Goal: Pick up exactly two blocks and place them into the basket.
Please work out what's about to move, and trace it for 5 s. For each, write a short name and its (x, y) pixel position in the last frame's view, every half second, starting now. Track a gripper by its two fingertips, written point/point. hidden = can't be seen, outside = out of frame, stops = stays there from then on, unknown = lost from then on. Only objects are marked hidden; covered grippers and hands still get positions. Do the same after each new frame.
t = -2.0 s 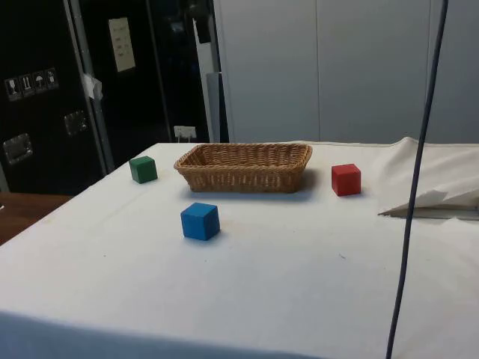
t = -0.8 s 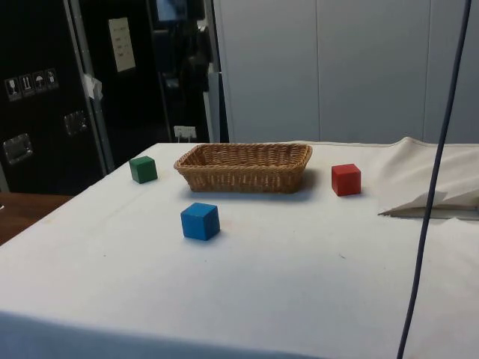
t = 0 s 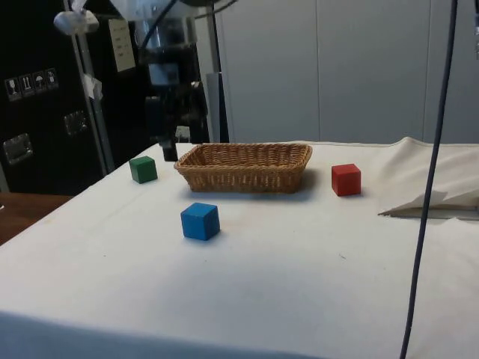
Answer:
blue cube: (201, 221) (201, 221) (201, 221) (200, 223) (200, 224) (199, 224) (198, 224) (193, 226) (186, 207) (187, 184) (198, 171)
black robot gripper: (171, 160)/(199, 142) (177, 187)/(203, 167) (180, 208)/(205, 188) (181, 229)/(203, 207) (180, 230)/(202, 208) (178, 223)/(203, 202) (183, 238)/(204, 217) (188, 240)/(200, 221) (182, 220)/(194, 202) (182, 198)/(194, 180) (195, 186)/(205, 168)

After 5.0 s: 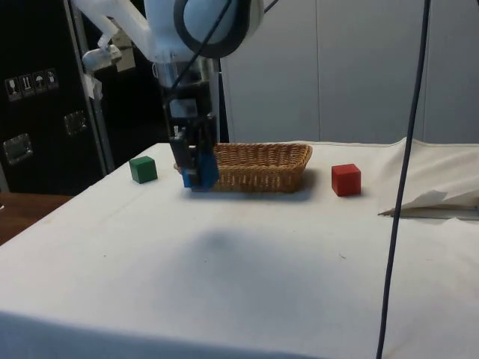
blue cube: (199, 171) (208, 158) (219, 151) (232, 145) (247, 140) (261, 145) (266, 162) stops
black robot gripper: (195, 185)/(206, 167) (205, 171)/(214, 153) (216, 163)/(225, 147) (229, 156)/(238, 140) (244, 150)/(252, 136) (258, 154)/(265, 140) (264, 170)/(270, 156) (257, 172)/(274, 153) (251, 158)/(266, 144) (238, 142)/(253, 130) (222, 132)/(237, 120)

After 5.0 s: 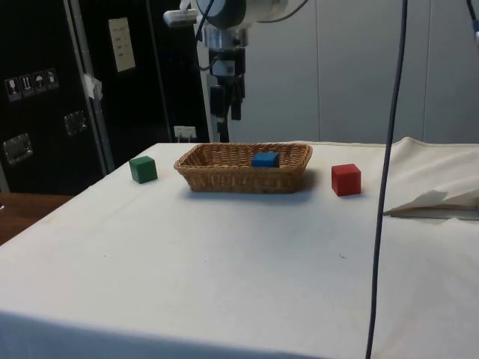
black robot gripper: (222, 132)/(237, 120) (204, 128)/(220, 114) (189, 129)/(204, 114) (169, 146)/(186, 130) (148, 162)/(167, 147) (147, 172)/(165, 158) (149, 178)/(167, 163) (150, 184)/(168, 168) (139, 176)/(159, 162) (129, 174)/(150, 159) (123, 177)/(144, 163)

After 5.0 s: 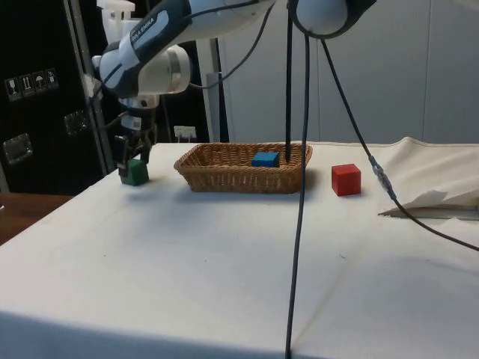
green cube: (134, 173) (134, 173) (134, 173) (133, 172) (133, 162) (135, 141) (139, 120) (147, 99) (158, 94) (171, 112) (192, 127)
black robot gripper: (123, 177)/(144, 163) (123, 183)/(143, 168) (123, 185)/(141, 171) (125, 182)/(139, 169) (125, 172)/(139, 159) (128, 150)/(142, 138) (132, 128)/(145, 116) (141, 107)/(153, 96) (153, 102)/(165, 91) (166, 121)/(178, 108) (187, 137)/(198, 123)

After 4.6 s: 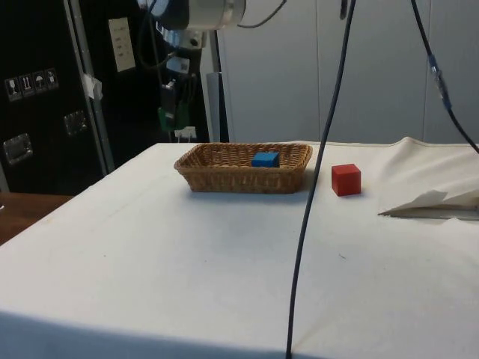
green cube: (174, 117) (197, 130) (218, 145) (230, 160) (231, 167) stops
black robot gripper: (169, 126)/(180, 113) (192, 140)/(203, 126) (213, 155)/(224, 141) (225, 169)/(236, 155) (225, 174)/(239, 157) (225, 167)/(240, 151) (224, 150)/(238, 136) (213, 138)/(228, 128) (198, 134)/(213, 126) (179, 145)/(195, 131) (159, 160)/(175, 144)

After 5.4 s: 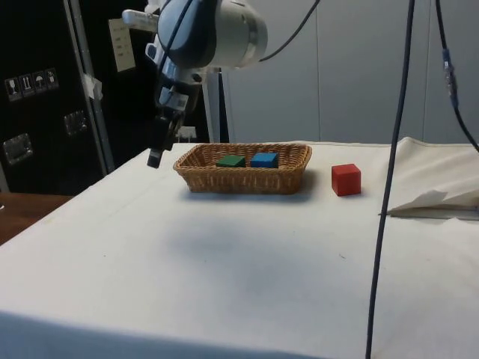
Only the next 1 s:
black robot gripper: (152, 167)/(167, 150) (149, 174)/(165, 157) (146, 174)/(159, 155)

